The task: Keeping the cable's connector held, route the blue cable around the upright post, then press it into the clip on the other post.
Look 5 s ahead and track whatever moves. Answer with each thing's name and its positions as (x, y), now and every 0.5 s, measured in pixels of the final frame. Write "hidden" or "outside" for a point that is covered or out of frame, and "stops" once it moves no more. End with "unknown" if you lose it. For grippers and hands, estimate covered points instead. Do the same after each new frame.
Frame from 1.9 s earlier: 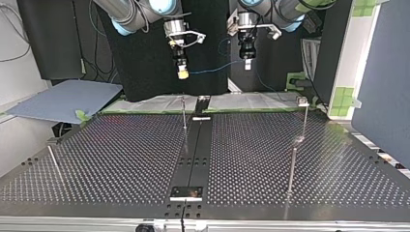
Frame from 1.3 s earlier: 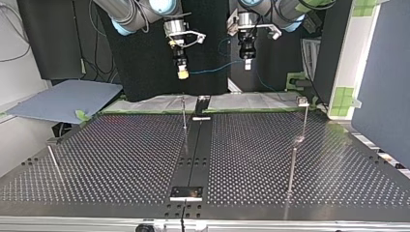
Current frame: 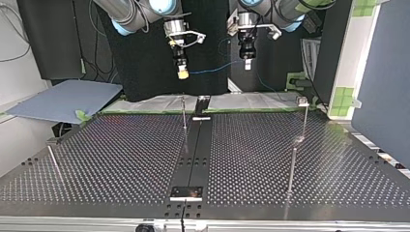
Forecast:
blue cable: (238, 62) (238, 62) (238, 62) (238, 62) (238, 62) (239, 62) (239, 62) (241, 61) (242, 59) (244, 60) (247, 66)
robot's left gripper: (247, 67) (247, 67) (247, 67) (247, 67) (247, 67) (247, 67) (247, 67) (249, 65) (253, 61) (253, 60) (256, 61)
robot's right gripper: (183, 74) (183, 74) (183, 74) (183, 74) (183, 74) (183, 74) (187, 67) (187, 66) (187, 66) (182, 65) (184, 68)

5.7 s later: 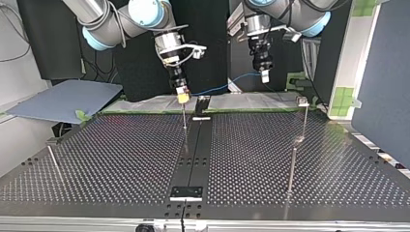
blue cable: (251, 76) (264, 96) (279, 117) (289, 136) (295, 152) (293, 154) (290, 156) (287, 157) (283, 156) (279, 152) (275, 148)
robot's left gripper: (265, 80) (281, 100) (304, 129) (328, 154) (346, 183) (349, 186) (323, 179) (311, 173) (310, 173) (302, 170) (296, 164)
robot's right gripper: (184, 97) (194, 111) (202, 125) (206, 141) (206, 168) (211, 178) (212, 173) (215, 164) (217, 148) (212, 137) (210, 127)

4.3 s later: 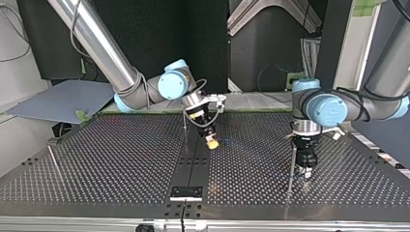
blue cable: (281, 154) (277, 150) (273, 145) (270, 141) (268, 137) (265, 134) (263, 132) (262, 130) stops
robot's left gripper: (305, 173) (298, 165) (295, 163) stops
robot's right gripper: (213, 141) (211, 132) (209, 121) (210, 109) (207, 98) (202, 88) (195, 79) (192, 78) (187, 75) (182, 80) (176, 82)

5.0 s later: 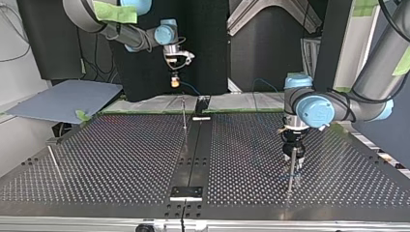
robot's left gripper: (293, 162) (291, 161) (287, 157) (287, 156) (287, 151) (291, 145) (297, 141) (306, 139) (303, 134) (304, 126) (307, 129)
robot's right gripper: (176, 82) (169, 80) (164, 71) (163, 65) stops

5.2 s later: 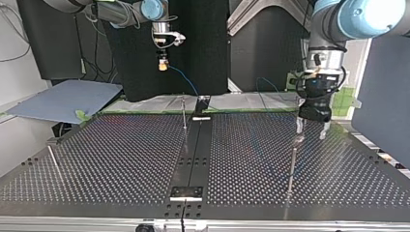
robot's left gripper: (311, 132) (324, 146) (331, 145) (312, 131) (312, 144) (299, 141) (293, 138) (294, 139) (307, 136) (315, 135) (304, 137)

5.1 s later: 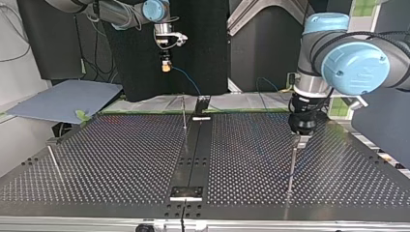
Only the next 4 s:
robot's left gripper: (297, 139) (272, 152) (253, 148) (250, 148) (257, 151) (257, 147) (261, 143) (256, 135) (256, 127)

